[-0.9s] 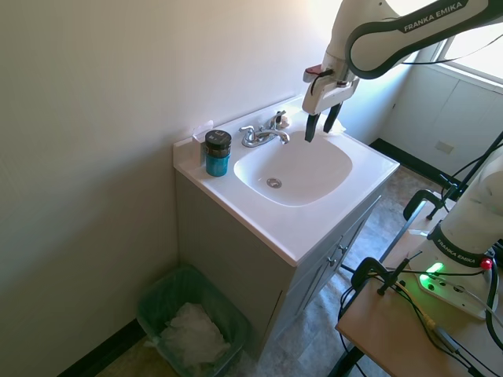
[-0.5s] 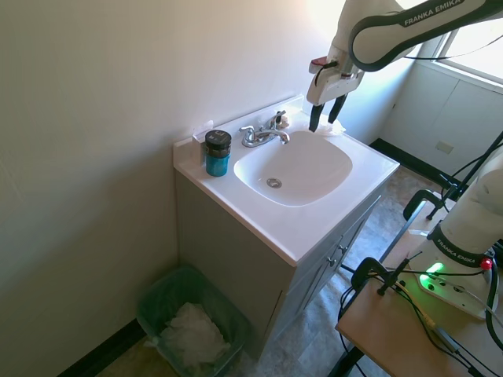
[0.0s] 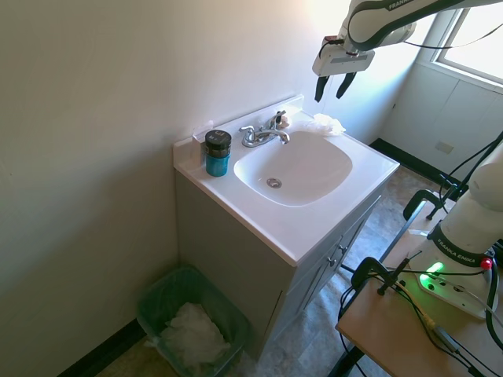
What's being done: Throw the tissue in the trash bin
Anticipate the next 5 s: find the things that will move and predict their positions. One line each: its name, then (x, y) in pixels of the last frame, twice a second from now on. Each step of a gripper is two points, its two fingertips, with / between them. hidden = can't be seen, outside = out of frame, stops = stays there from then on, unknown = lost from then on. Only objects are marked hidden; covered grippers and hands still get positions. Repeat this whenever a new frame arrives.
crumpled white tissue: (325, 125) (325, 125) (325, 125) (324, 126) (323, 126) (323, 124) (319, 109) (284, 99) (221, 141) (184, 197) (181, 236)
gripper: (337, 97)/(318, 101) (341, 108)/(322, 110) (338, 122)/(319, 124) (332, 130)/(313, 131) (329, 130)/(316, 131) (323, 127)/(319, 127) (319, 109)/(319, 109) (284, 97)/(284, 97) (222, 143)/(222, 143) (184, 197)/(184, 197) (185, 215)/(180, 218)

